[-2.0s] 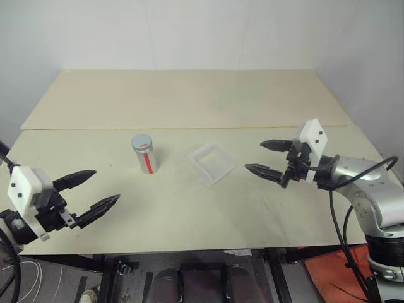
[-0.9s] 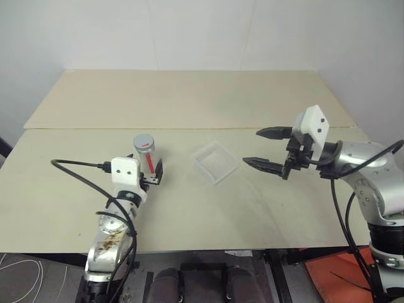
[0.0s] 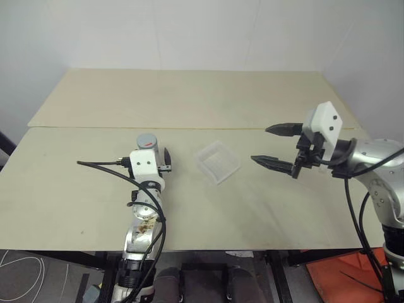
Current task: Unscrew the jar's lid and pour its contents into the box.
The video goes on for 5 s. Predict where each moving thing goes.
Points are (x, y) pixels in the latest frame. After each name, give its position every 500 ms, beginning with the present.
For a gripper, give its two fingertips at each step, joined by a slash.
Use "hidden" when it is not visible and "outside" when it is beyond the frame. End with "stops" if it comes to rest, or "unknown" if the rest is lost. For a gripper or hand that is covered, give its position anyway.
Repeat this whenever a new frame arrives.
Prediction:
silver jar with red stripe: (150, 156) (150, 156) (159, 153) (170, 149) (181, 145) (185, 147) (183, 156) (177, 171) (177, 159) (184, 155) (181, 156)
grey lid with red mark: (147, 141) (147, 141) (156, 136) (167, 130) (179, 124) (182, 126) (182, 135) (178, 150) (174, 139) (181, 136) (179, 136)
left gripper: (138, 146)/(165, 147) (139, 141)/(167, 140) (153, 138)/(174, 142) (170, 135)/(183, 144) (187, 131)/(193, 146) (189, 132)/(195, 149) (189, 141)/(193, 160) (187, 155)/(188, 177) (185, 143)/(188, 162) (190, 140)/(193, 159) (187, 140)/(191, 159)
right gripper: (265, 130)/(251, 157) (265, 132)/(251, 159) (243, 124)/(230, 152) (216, 114)/(203, 143) (189, 104)/(177, 134) (181, 109)/(168, 138) (170, 123)/(170, 147) (158, 140)/(175, 167) (191, 118)/(192, 152) (171, 114)/(160, 145) (169, 113)/(155, 142)

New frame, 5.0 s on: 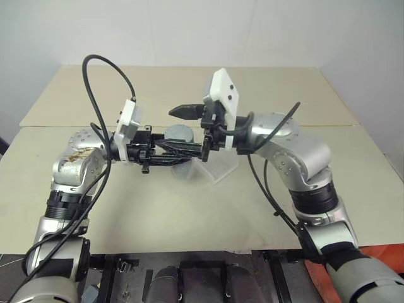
silver jar with red stripe: (181, 156) (167, 157) (177, 155) (183, 151) (182, 150) (178, 150) (177, 150) (181, 151) (181, 151) (180, 150) (171, 141)
grey lid with red mark: (179, 136) (164, 136) (174, 134) (180, 131) (179, 129) (175, 130) (174, 130) (178, 131) (178, 131) (181, 119) (253, 145)
left gripper: (187, 140)/(191, 159) (174, 140)/(179, 160) (184, 139)/(187, 157) (189, 136)/(193, 155) (188, 135)/(192, 154) (185, 136)/(188, 154) (184, 136)/(188, 154) (187, 136)/(191, 155) (187, 136)/(191, 155) (186, 136)/(191, 155) (177, 128)/(183, 144)
right gripper: (169, 113)/(155, 142) (213, 103)/(198, 126) (205, 110)/(193, 138) (176, 112)/(163, 140) (178, 111)/(166, 141) (198, 105)/(185, 133) (205, 111)/(194, 138) (182, 111)/(170, 143) (175, 115)/(166, 143) (177, 109)/(169, 128) (248, 139)/(241, 148)

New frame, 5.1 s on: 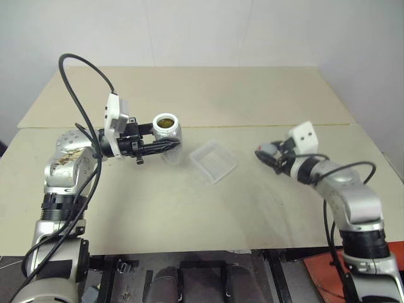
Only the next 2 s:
silver jar with red stripe: (169, 140) (181, 122) (202, 115) (209, 117) (179, 103)
grey lid with red mark: (268, 150) (267, 170) (271, 172) stops
left gripper: (175, 126)/(181, 142) (183, 113)/(192, 118) (205, 117)/(213, 111) (212, 122)/(218, 118) (170, 97)/(186, 95)
right gripper: (263, 145)/(255, 152) (259, 155)/(248, 165) (251, 143)/(237, 160) (247, 143)/(234, 160) (249, 140)/(235, 158)

